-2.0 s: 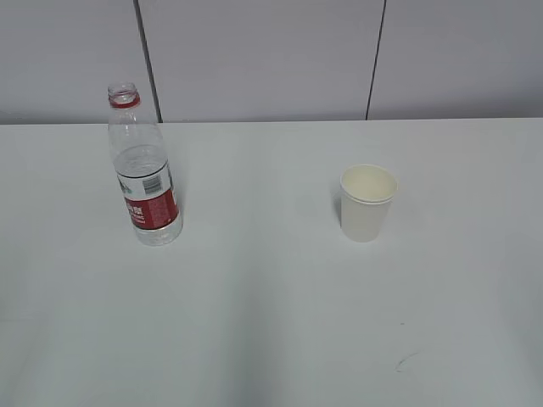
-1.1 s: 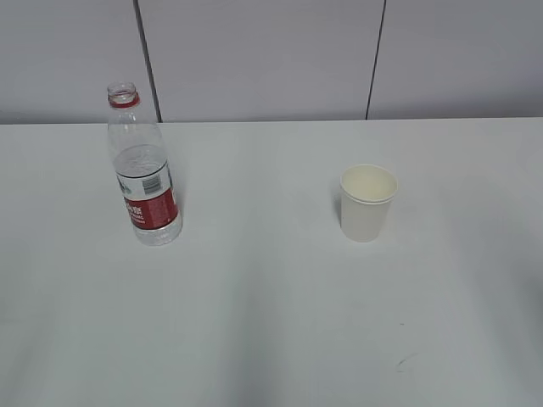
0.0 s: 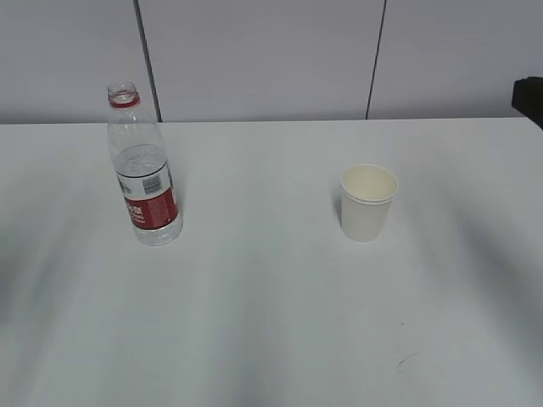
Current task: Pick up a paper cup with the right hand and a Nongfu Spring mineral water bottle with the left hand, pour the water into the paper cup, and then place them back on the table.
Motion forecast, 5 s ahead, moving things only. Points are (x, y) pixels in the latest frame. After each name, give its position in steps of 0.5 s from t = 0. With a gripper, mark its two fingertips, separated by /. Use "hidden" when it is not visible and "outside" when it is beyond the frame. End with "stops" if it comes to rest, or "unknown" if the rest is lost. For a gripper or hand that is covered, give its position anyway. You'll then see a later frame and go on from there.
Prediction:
robot's left gripper: outside outside/(31, 148) (58, 179)/(100, 191) (87, 205)/(125, 219) stops
robot's right gripper: (522, 89)/outside (519, 84)/outside (514, 82)/outside (471, 107)/(520, 96) (432, 139)/(474, 131) (406, 204)/(444, 196) (393, 224)/(429, 213) (367, 232)/(408, 219) (348, 224)/(386, 211) (342, 222)/(376, 209) (344, 220)/(376, 210)

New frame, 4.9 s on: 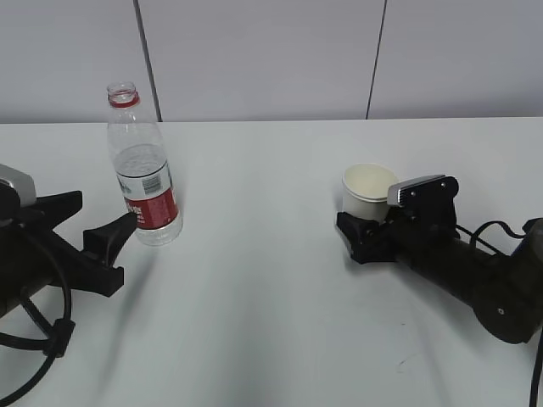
clear water bottle with red label: (145, 172) (145, 172) (145, 172) (145, 172) (145, 172) (145, 172) (145, 172) (142, 171) (145, 168) (150, 163) (148, 161)
white paper cup: (369, 202) (370, 201) (367, 198) (366, 195) (365, 195) (364, 195) (362, 197) (353, 201) (325, 207) (292, 208) (263, 215)
robot's left gripper: (88, 204)/(126, 220) (88, 204)/(126, 220) (88, 204)/(126, 220) (89, 206)/(127, 221) (94, 216)/(137, 235) (109, 197)/(153, 211) (134, 182)/(174, 193) (142, 184)/(169, 191) (144, 183)/(171, 191) (148, 169)/(174, 184) (146, 158)/(169, 180)
robot's right gripper: (343, 220)/(375, 210) (344, 218)/(377, 209) (343, 212)/(375, 202) (342, 209)/(374, 198) (342, 209)/(371, 199) (342, 209)/(371, 199) (338, 212)/(367, 201) (337, 213)/(365, 201) (303, 229)/(325, 210) (282, 225)/(300, 204) (242, 240)/(258, 215)

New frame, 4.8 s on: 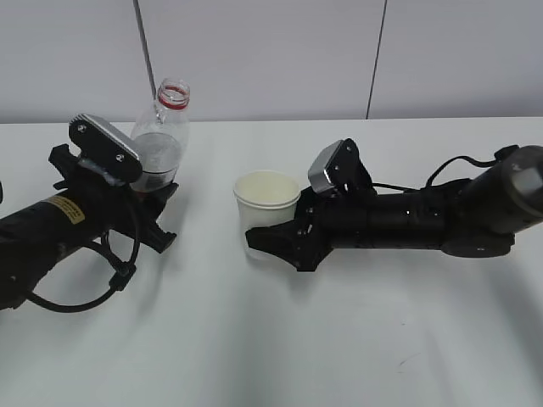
clear water bottle with red label: (151, 162) (143, 160) (139, 155) (139, 148) (139, 144) (139, 143) (137, 144) (134, 144) stops
white paper cup: (267, 214) (256, 217) (246, 219) (239, 219) (239, 216) (239, 218) (238, 220) stops
robot's left gripper: (147, 166)/(170, 185) (142, 155)/(162, 180) (131, 140)/(147, 168) (129, 129)/(141, 158) (128, 120)/(137, 149) (129, 119)/(135, 148) (127, 119)/(132, 148) (122, 119)/(127, 148) stops
robot's right gripper: (252, 236)/(268, 212) (239, 240)/(254, 215) (239, 241)/(254, 215) (228, 241)/(243, 214) (228, 239)/(243, 213) (228, 240)/(243, 214) (228, 243)/(243, 215) stops

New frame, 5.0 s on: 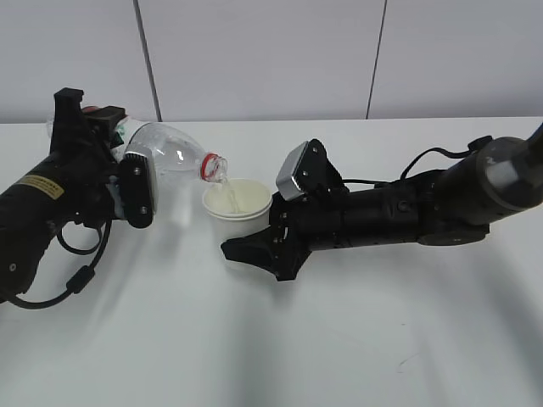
clear water bottle with red label: (132, 143) (132, 143) (132, 143) (132, 143) (131, 143) (129, 142) (131, 141) (124, 139) (113, 129) (116, 129) (125, 145)
white paper cup: (238, 222) (238, 223) (238, 223) (238, 223) (238, 223) (238, 223) (238, 221) (244, 203) (249, 188) (263, 165) (301, 146)
robot's left gripper: (121, 117)/(126, 146) (121, 117)/(126, 146) (121, 117)/(126, 146) (121, 117)/(126, 146) (121, 117)/(126, 146) (118, 117)/(123, 146) (121, 118)/(130, 147) (108, 121)/(128, 148) (100, 134)/(131, 148) (122, 151)/(151, 157) (125, 157)/(154, 162)
robot's right gripper: (228, 246)/(243, 218) (229, 246)/(243, 218) (229, 247)/(243, 219) (229, 247)/(243, 219) (229, 247)/(243, 219) (229, 246)/(243, 218) (229, 245)/(243, 217) (230, 225)/(247, 200) (234, 203)/(255, 183) (241, 183)/(265, 167) (285, 160)/(314, 149)

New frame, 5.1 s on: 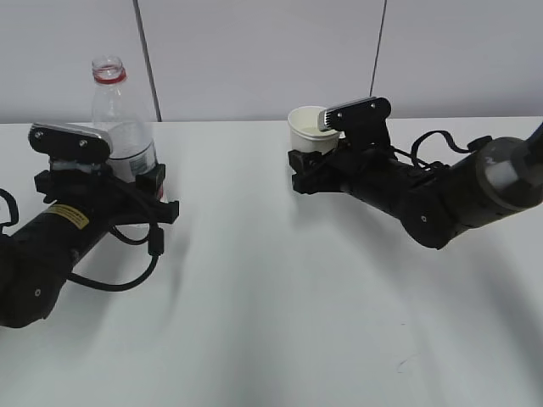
clear water bottle with red label: (127, 150) (141, 161) (138, 159) (137, 158) (137, 158) (137, 158) (137, 158) (141, 149) (146, 142) (146, 139) (145, 136)
white paper cup: (312, 142) (328, 159) (332, 167) stops
robot's left gripper: (131, 165)/(159, 171) (144, 175)/(171, 182) (136, 170)/(163, 176) (137, 169)/(164, 175) (137, 169)/(164, 175) (137, 169)/(164, 175) (137, 169)/(164, 175) (143, 162)/(170, 167) (148, 155)/(174, 159) stops
robot's right gripper: (297, 157)/(328, 148) (315, 172)/(346, 165) (315, 180)/(345, 173) (315, 179)/(345, 172) (312, 179)/(347, 171) (314, 182)/(348, 174) (324, 183)/(360, 175) (341, 177)/(381, 168) (347, 172)/(387, 163) stops

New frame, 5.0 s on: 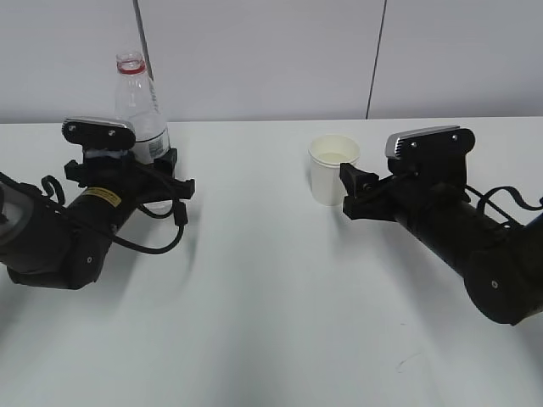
robot's left gripper: (146, 151)/(173, 155) (147, 155)/(173, 159) (140, 148)/(177, 153) (131, 119)/(170, 125) (120, 83)/(162, 88) (90, 10)/(138, 16) outside outside/(22, 79) outside/(19, 120) outside outside
robot's right gripper: (347, 171)/(387, 163) (347, 171)/(387, 163) (347, 168)/(388, 160) (351, 161)/(393, 153) (356, 123)/(400, 115) (351, 61)/(397, 54) outside (401, 25)/(457, 21) (438, 50)/(499, 43) (463, 107)/(526, 104) outside

